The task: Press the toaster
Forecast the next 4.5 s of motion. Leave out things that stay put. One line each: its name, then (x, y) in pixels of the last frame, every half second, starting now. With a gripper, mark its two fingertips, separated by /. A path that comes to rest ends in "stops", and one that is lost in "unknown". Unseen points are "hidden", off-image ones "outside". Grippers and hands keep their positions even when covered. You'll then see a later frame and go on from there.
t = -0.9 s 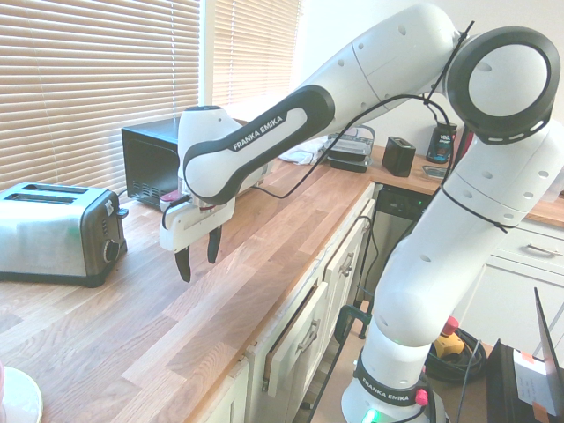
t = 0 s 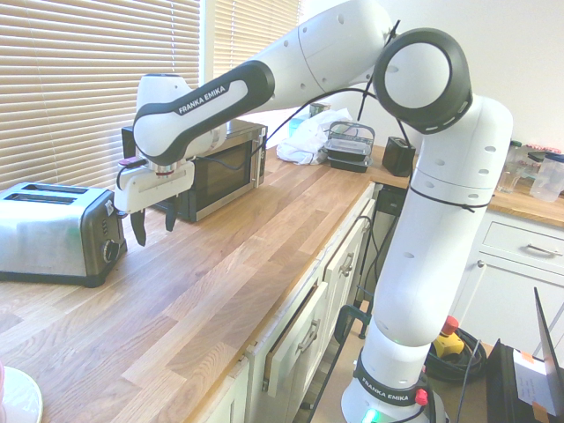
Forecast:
robot gripper: (143, 246)/(169, 231) (129, 235)/(157, 222) (115, 225)/(144, 213) (110, 219)/(139, 208) (113, 216)/(137, 207) (119, 213)/(132, 208) (123, 214)/(128, 212) (121, 217)/(125, 215) (120, 215)/(124, 213) (124, 220)/(128, 219)

